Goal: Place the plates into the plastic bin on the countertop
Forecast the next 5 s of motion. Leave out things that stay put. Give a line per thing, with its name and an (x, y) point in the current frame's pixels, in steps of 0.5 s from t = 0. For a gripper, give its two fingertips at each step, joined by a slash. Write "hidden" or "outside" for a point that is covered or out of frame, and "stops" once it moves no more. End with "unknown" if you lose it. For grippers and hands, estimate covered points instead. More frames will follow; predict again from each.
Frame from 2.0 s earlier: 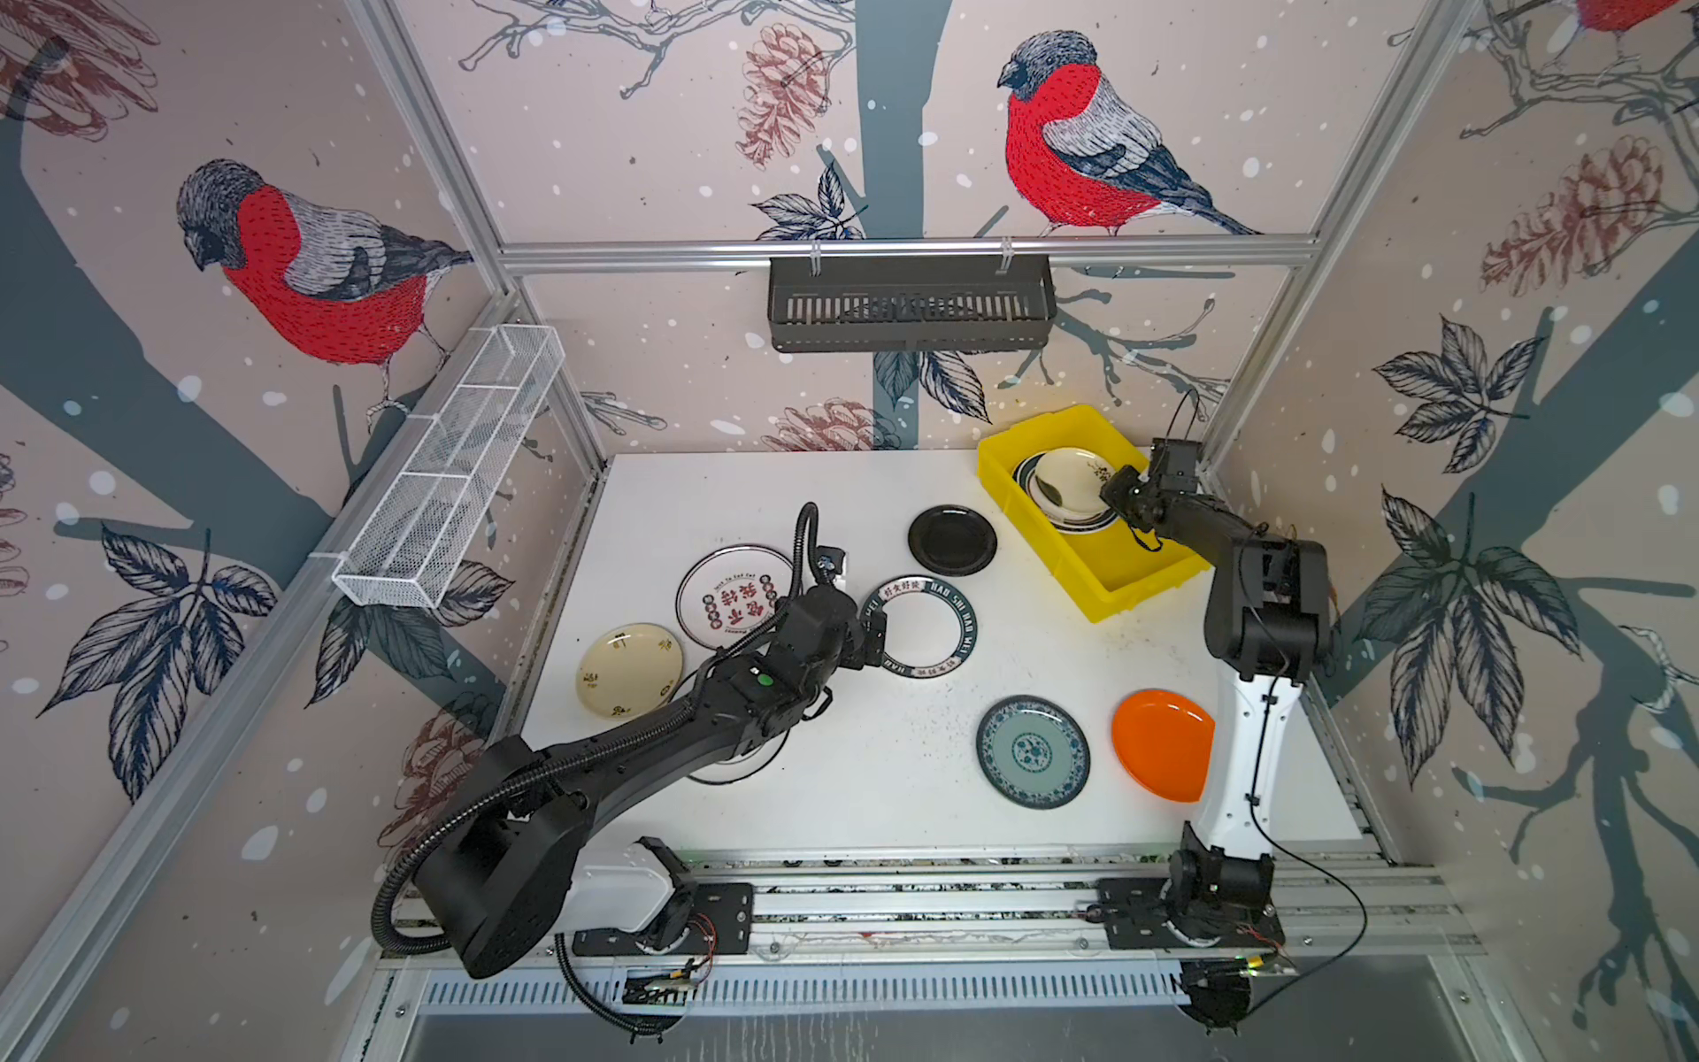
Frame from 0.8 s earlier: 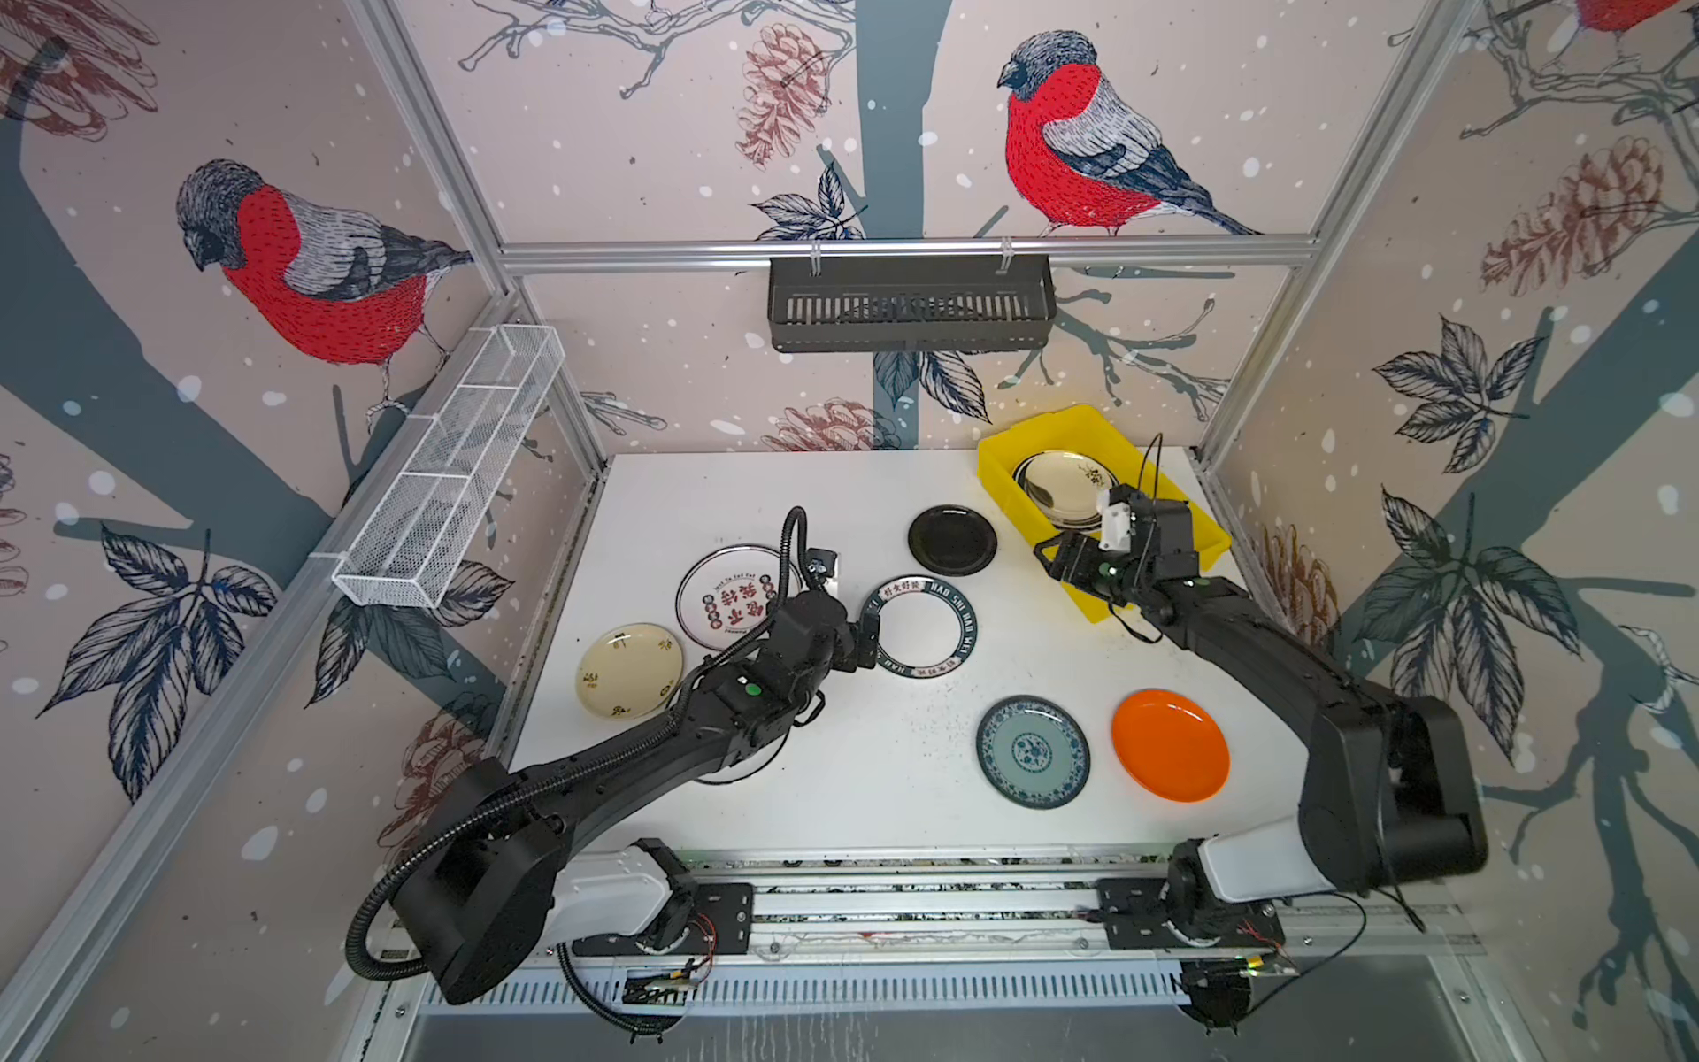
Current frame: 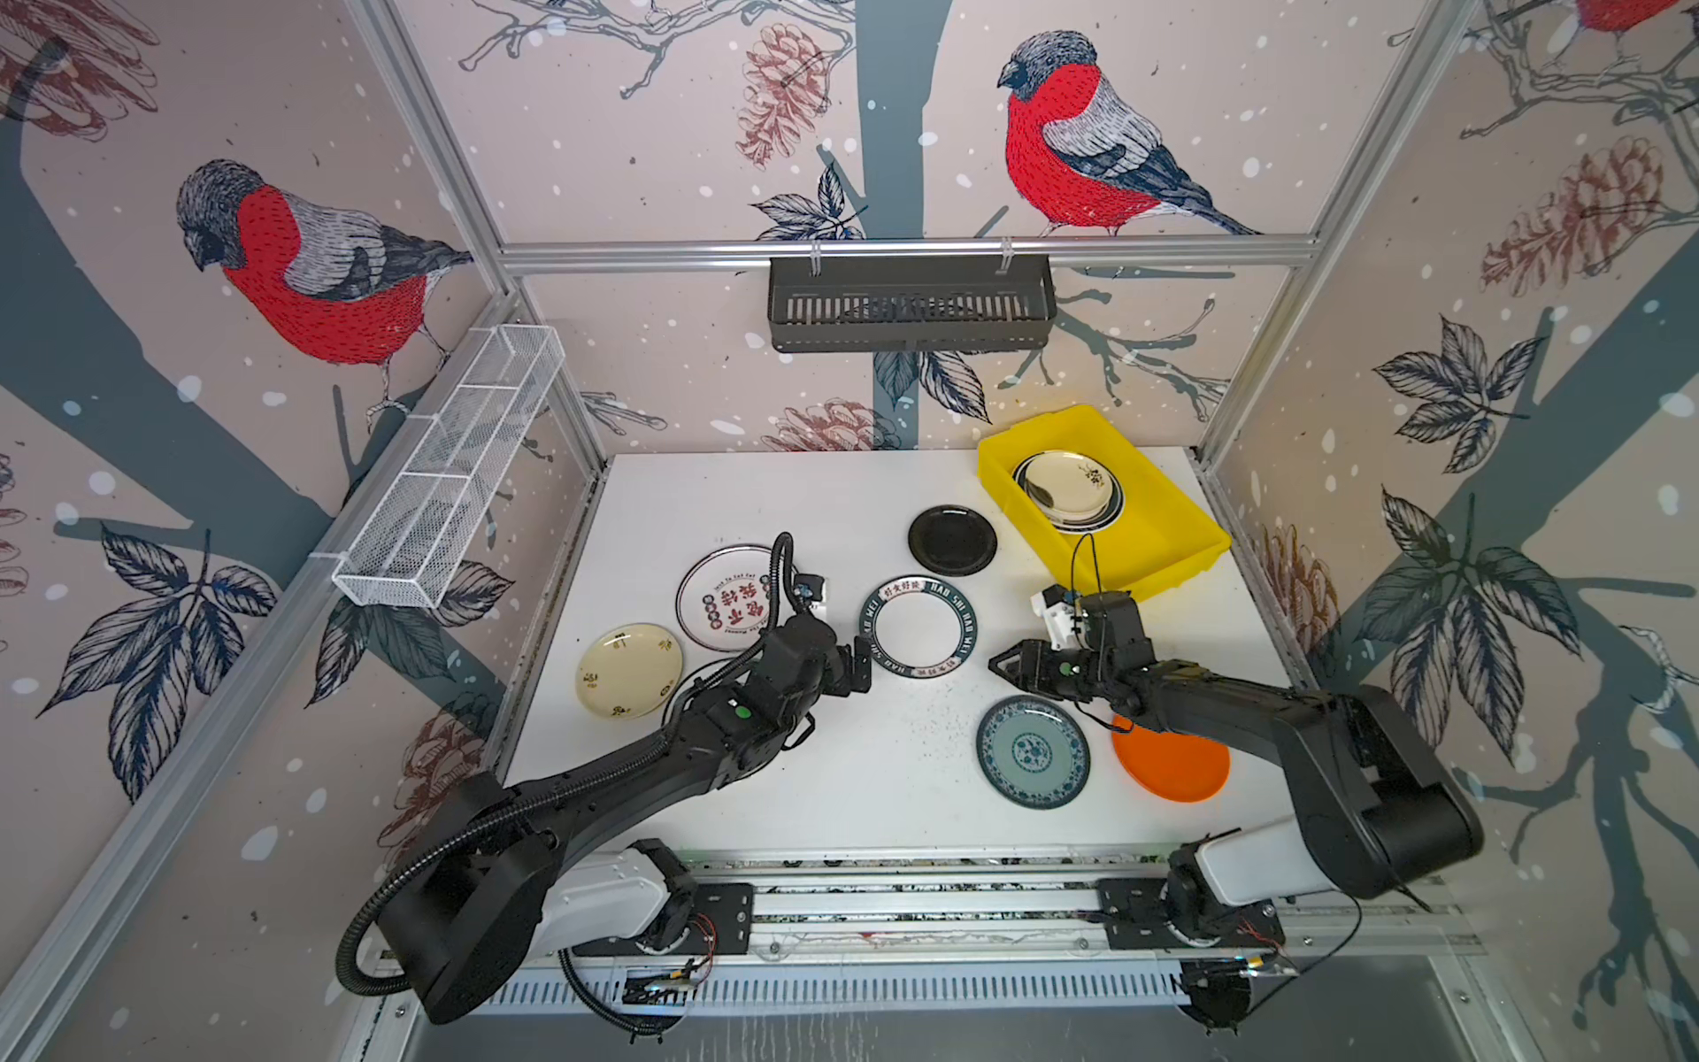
white plate with dark lettered rim: (918, 627) (917, 625) (916, 624) (916, 624) (910, 624) (908, 625) (907, 627) (916, 627) (966, 563) (1024, 495) (1072, 441)
robot's left gripper: (804, 629)/(869, 637) (807, 637)/(871, 647) (812, 636)/(875, 649) (811, 632)/(874, 644) (807, 633)/(871, 645) (807, 637)/(870, 650) (807, 637)/(870, 649) (807, 634)/(871, 646) (810, 623)/(874, 636) (839, 608)/(901, 626) (839, 603)/(901, 622)
robot's right gripper: (989, 663)/(1004, 668) (969, 647)/(980, 652) (963, 634)/(969, 638) (960, 626)/(967, 630) (956, 622)/(960, 625) (956, 623)/(957, 624) (955, 623)/(956, 623) (965, 618)/(966, 619) (1018, 568)/(1019, 569) (1095, 500)/(1095, 500) (1115, 461)/(1116, 462)

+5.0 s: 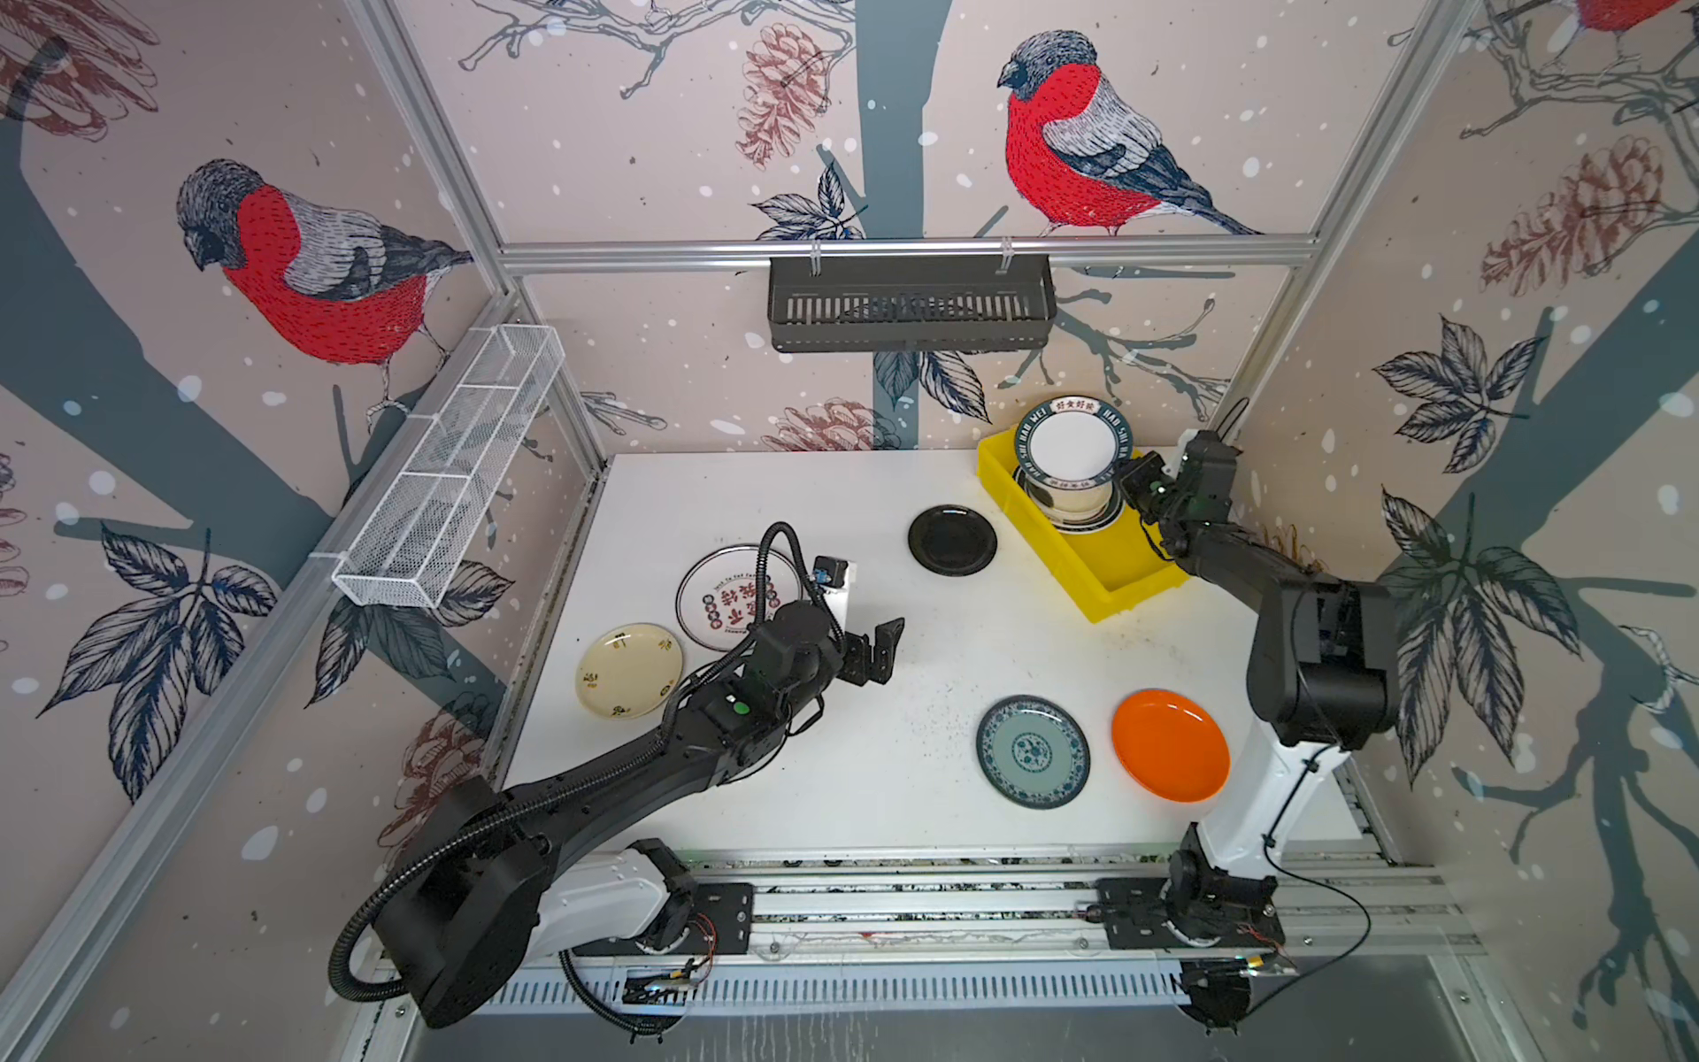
white plate with dark lettered rim: (1072, 441) (1075, 465) (1070, 470) stops
robot's left gripper: (839, 603)/(901, 622) (833, 596)/(897, 614) (839, 589)/(903, 607) (841, 589)/(904, 608) (852, 596)/(913, 617) (860, 636)/(916, 659) (906, 693)/(949, 717) (956, 735)/(987, 749) (979, 744)/(997, 751) (979, 741)/(998, 748) (991, 738)/(1000, 742)
robot's right gripper: (1115, 461)/(1116, 462) (1115, 472)/(1115, 473) (1108, 476)/(1109, 477) (1096, 473)/(1115, 498) (1113, 465)/(1144, 494) (1093, 565)/(1126, 587) (1064, 618)/(1094, 635) (1053, 636)/(1083, 649) (1056, 637)/(1086, 648) (1063, 631)/(1096, 644) (1069, 630)/(1103, 644)

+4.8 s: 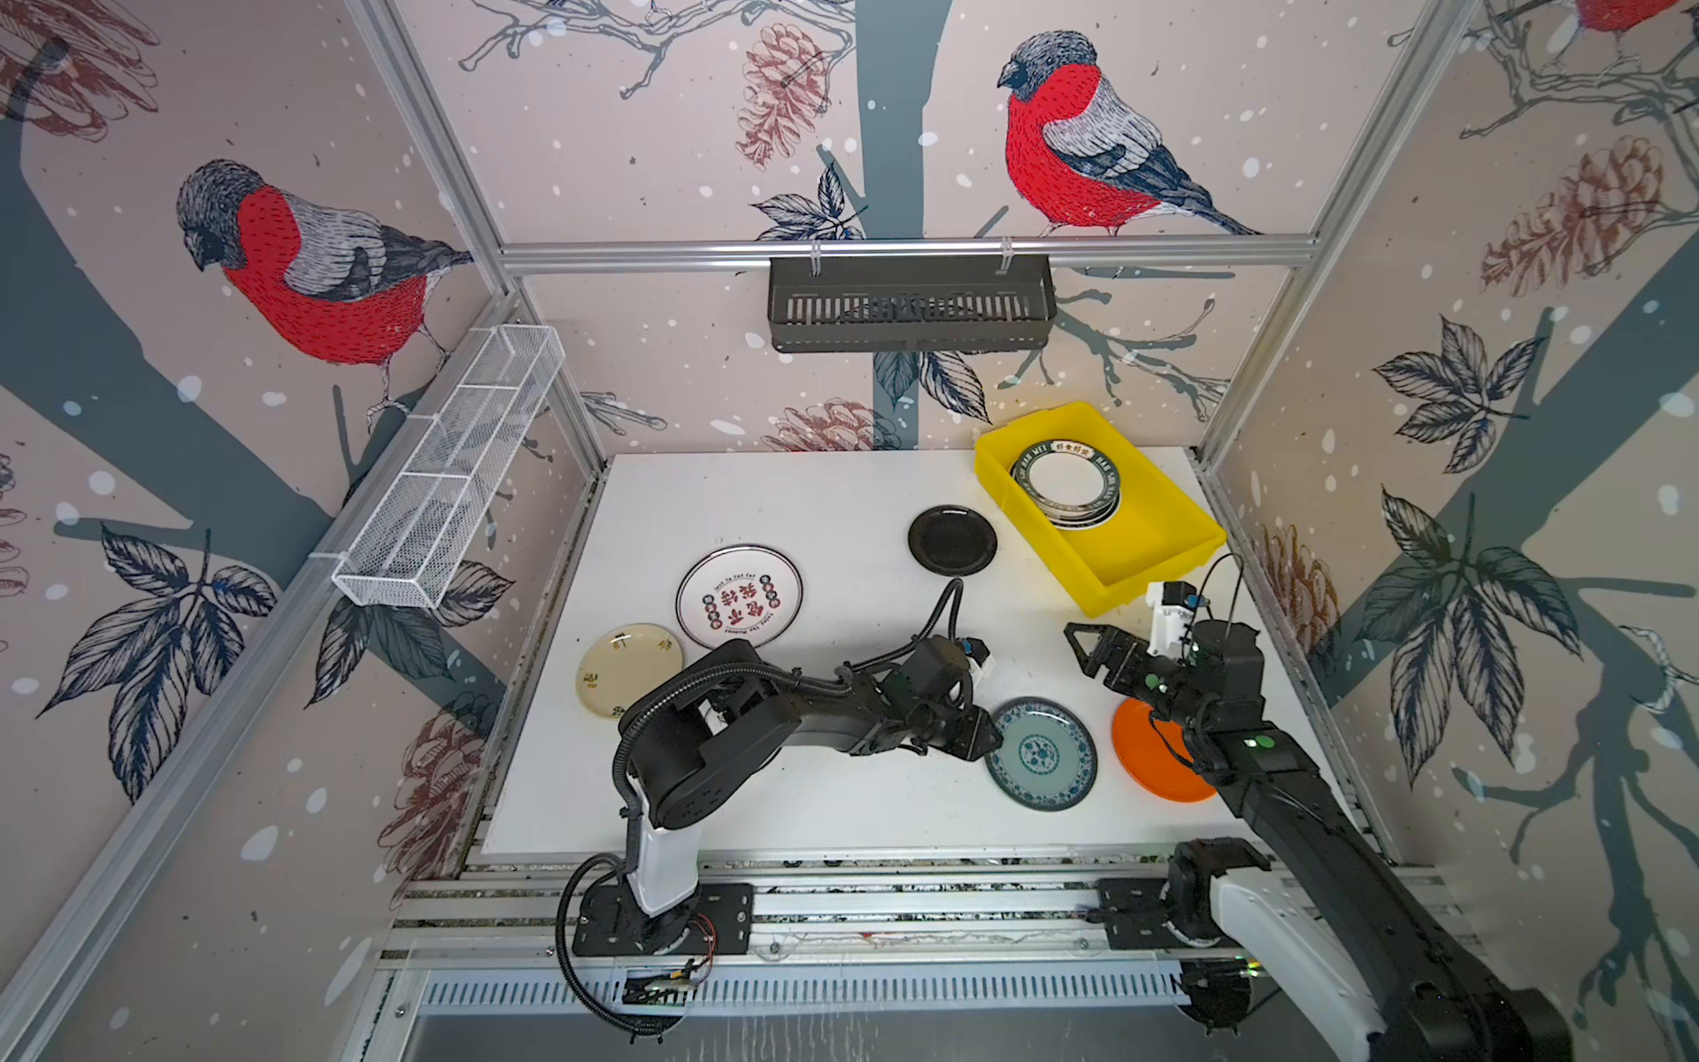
teal patterned plate: (1041, 754) (1041, 762) (1035, 753) (1026, 734) (1040, 669) (1069, 558) (1090, 508) (1089, 521) (1075, 500) (993, 486) (958, 504)
robot's left gripper: (989, 739)/(1003, 744) (996, 735)/(1003, 738) (993, 734)/(997, 735) (986, 711)/(989, 713) (988, 646)/(992, 647) (1011, 530)/(1015, 531) (1055, 474)/(1059, 475) (1051, 502)/(1054, 502) (1029, 473)/(1032, 473) (944, 474)/(946, 474) (908, 499)/(911, 498)
robot's right gripper: (1067, 631)/(1100, 644) (1073, 630)/(1108, 645) (1076, 628)/(1111, 642) (1077, 626)/(1113, 640) (1086, 615)/(1126, 631) (1132, 566)/(1176, 583) (1140, 563)/(1185, 583) (1134, 573)/(1180, 594) (1138, 538)/(1193, 564) (1079, 535)/(1118, 545) (1048, 553)/(1076, 556)

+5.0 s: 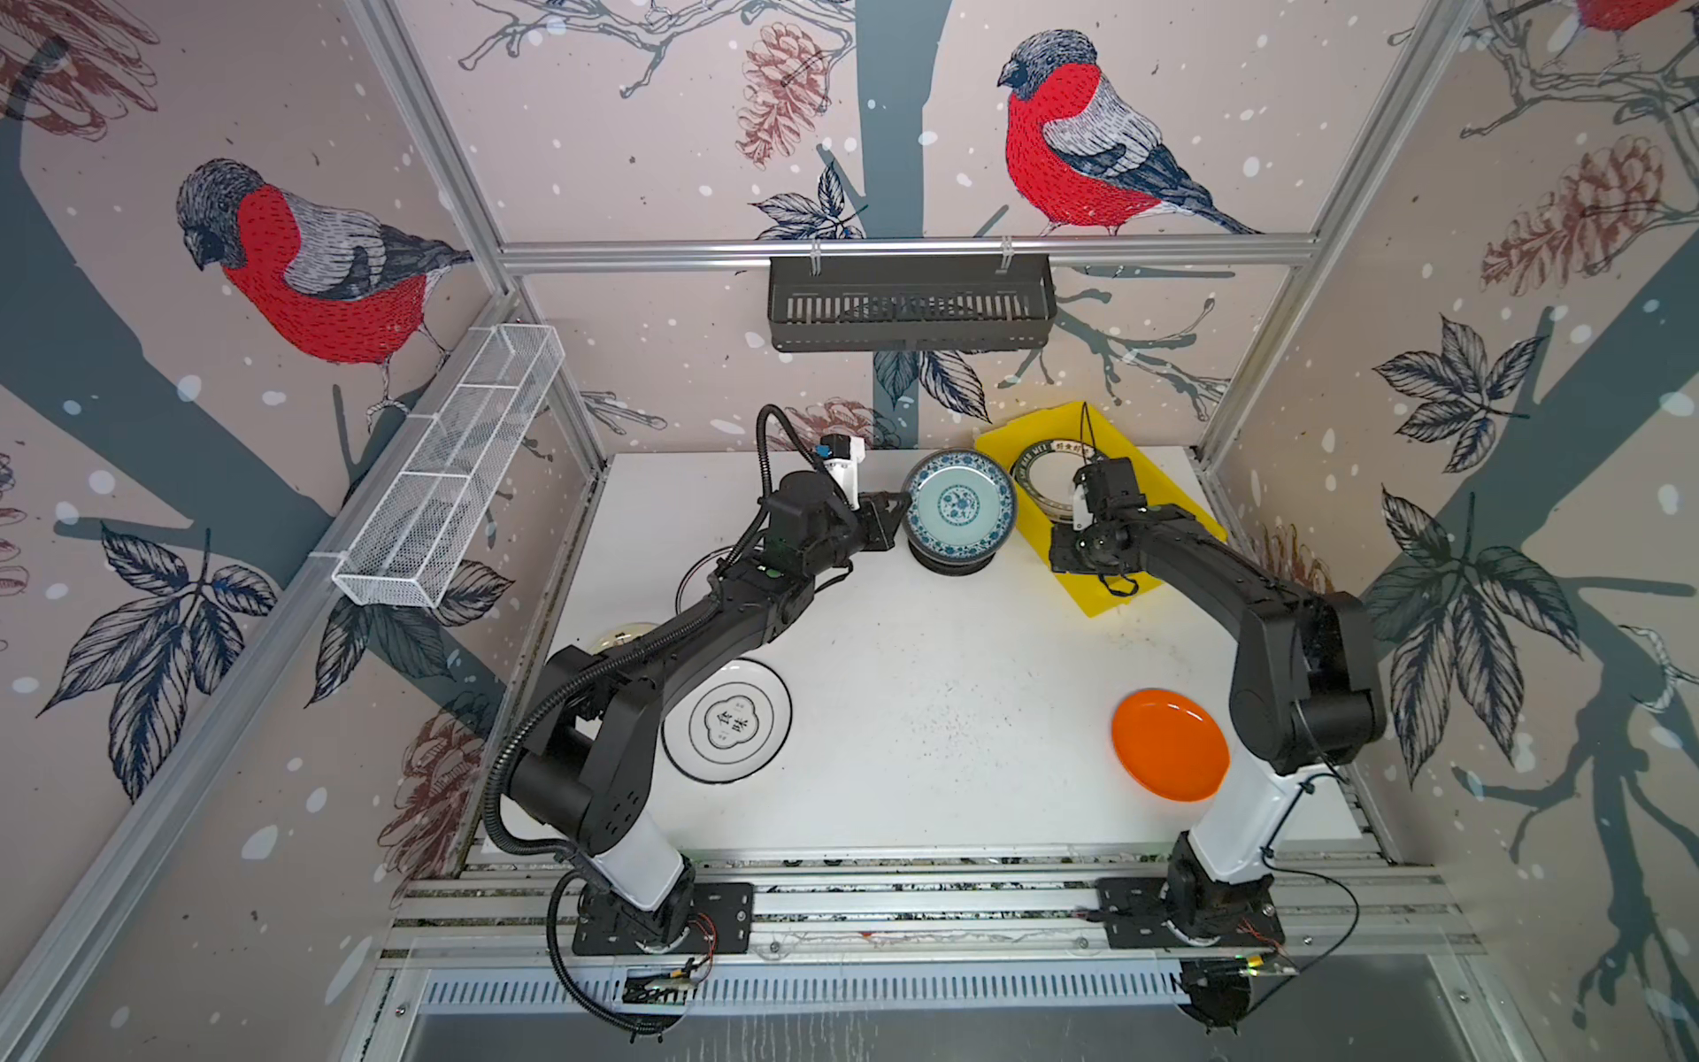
white plate with dark lettered rim: (1065, 478) (1057, 483) (1062, 518) (1041, 533) (1022, 541) stops
teal patterned plate: (958, 504) (945, 504) (942, 502) (961, 503) (986, 510) (1003, 517) (1012, 530) stops
small black plate: (950, 539) (950, 539) (942, 544) (916, 551) (901, 554) stops
yellow plastic bin: (1096, 507) (1080, 515) (1083, 552) (1066, 568) (1048, 574) stops
robot's left gripper: (908, 499)/(911, 498) (895, 502)/(898, 501) (893, 497)/(896, 496) (922, 491)/(924, 491) (944, 495)/(947, 495) (972, 497)/(975, 496) (969, 507)/(980, 507) (953, 482)/(988, 483) (849, 492)/(907, 489) (764, 546)/(823, 534) (749, 577)/(807, 563)
robot's right gripper: (1048, 553)/(1076, 556) (1033, 576)/(1044, 576) (1013, 618)/(1021, 617) (984, 645)/(998, 643) (985, 622)/(1033, 616) (1036, 587)/(1093, 592) (1060, 586)/(1116, 596) (1054, 594)/(1108, 602) (972, 611)/(1013, 611) (887, 595)/(916, 597) (881, 590)/(905, 599)

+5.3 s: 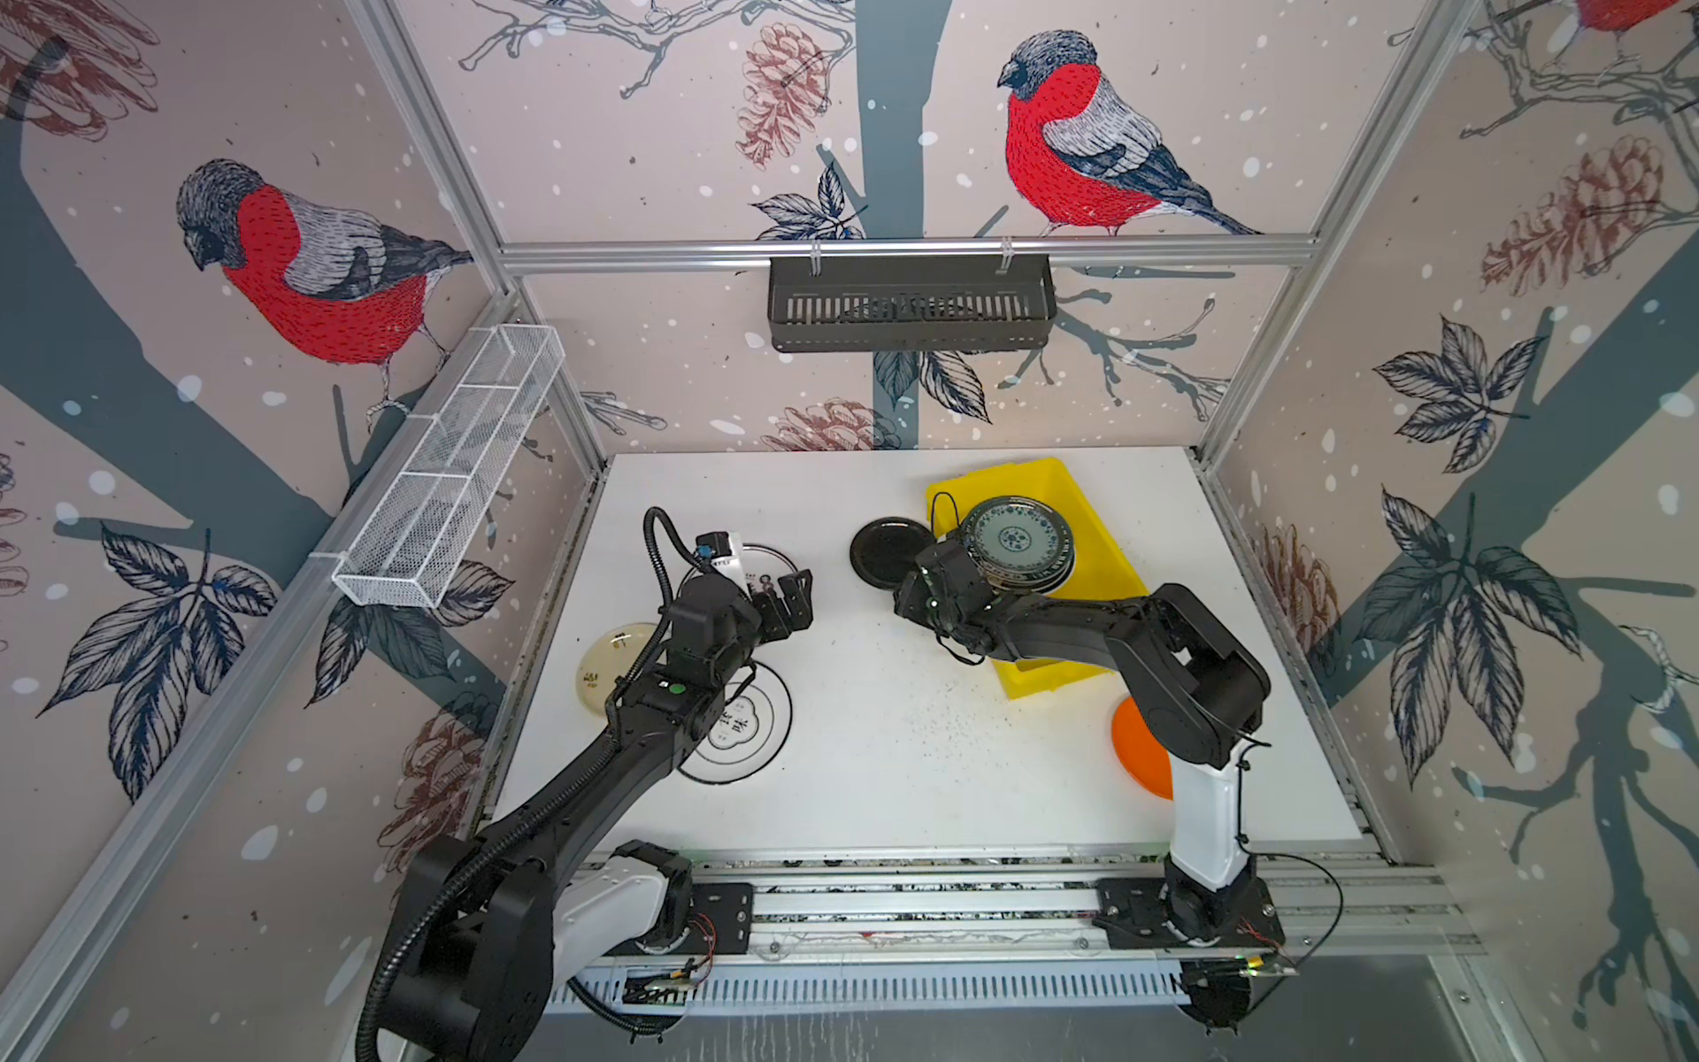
robot's right gripper: (894, 589)/(917, 600) (914, 571)/(930, 580) (915, 557)/(926, 564) (916, 555)/(930, 563) (909, 546)/(925, 553) (900, 546)/(914, 551) (900, 543)/(909, 546) (897, 538)/(901, 539) (918, 563)/(921, 563) (932, 575)/(932, 575) (916, 583)/(934, 591)

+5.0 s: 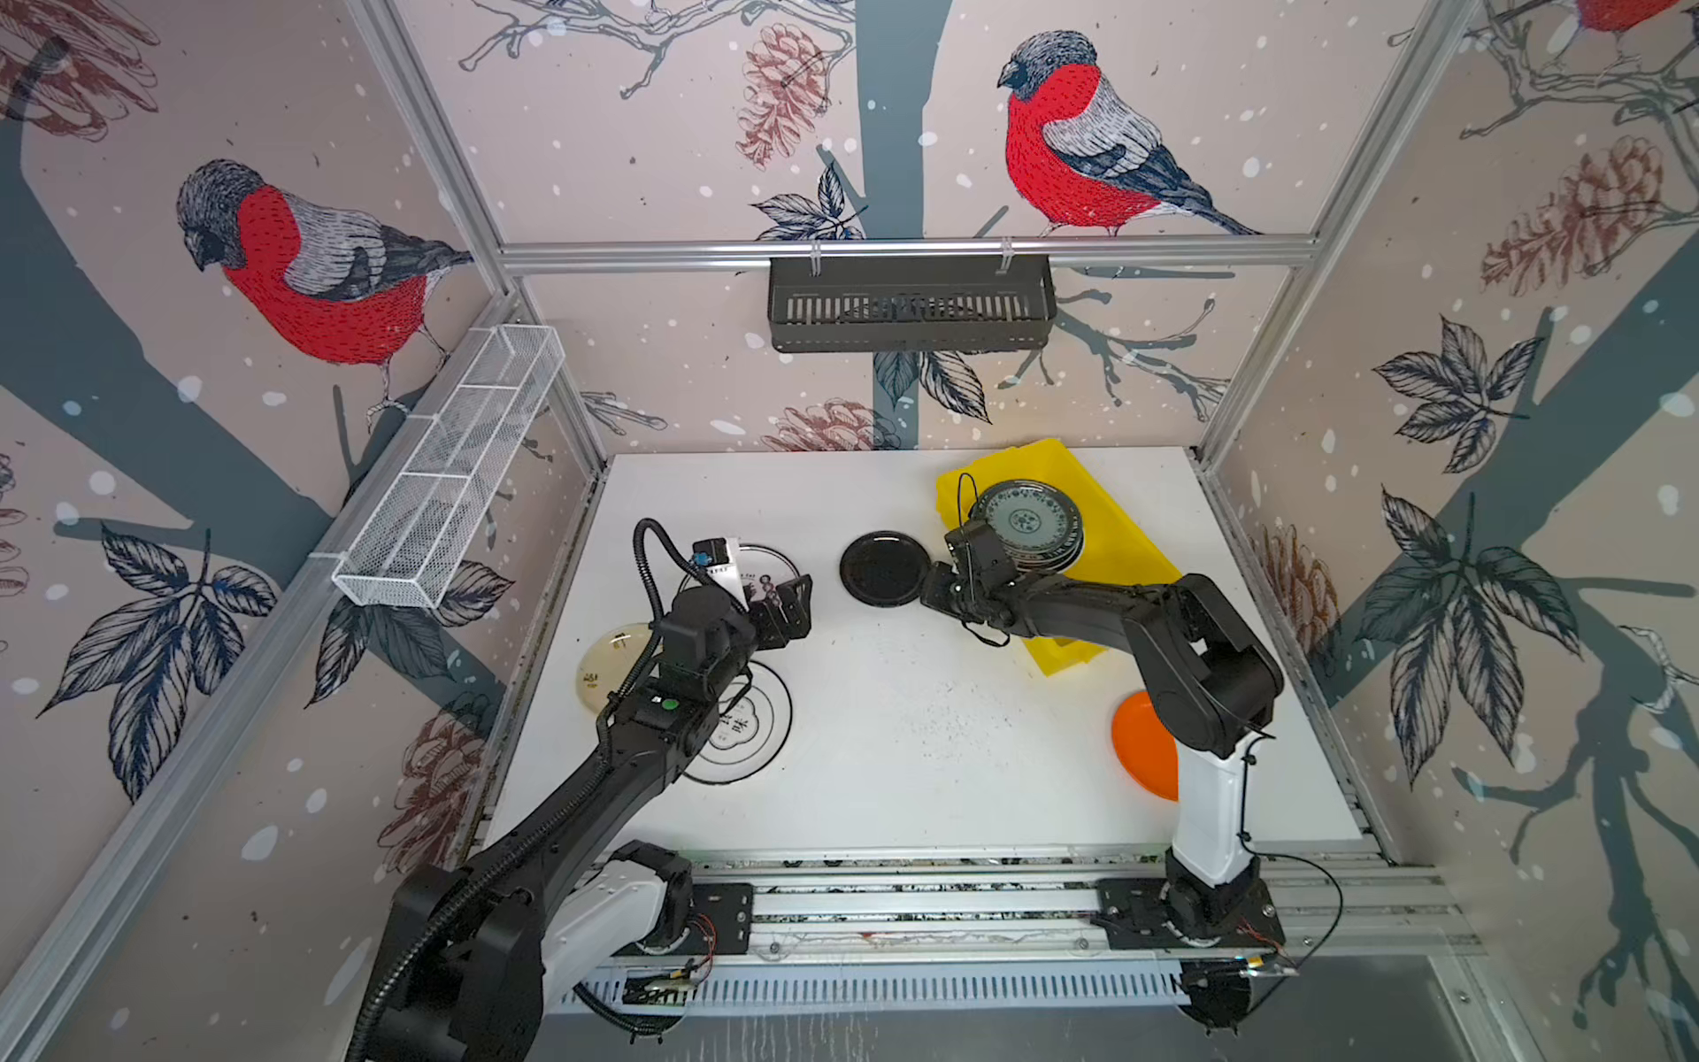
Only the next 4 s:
small black plate: (884, 568) (882, 566) (879, 564) (875, 563) (870, 561) (873, 562) (908, 540) (943, 517) (1031, 495)
robot's right gripper: (917, 584)/(935, 591) (909, 580)/(923, 589) (906, 576)/(915, 583) (907, 569)/(919, 578) (904, 568)/(907, 571) (906, 569)/(907, 569) (909, 559)/(910, 560) (979, 524)/(981, 524) (1079, 507)/(1080, 508)

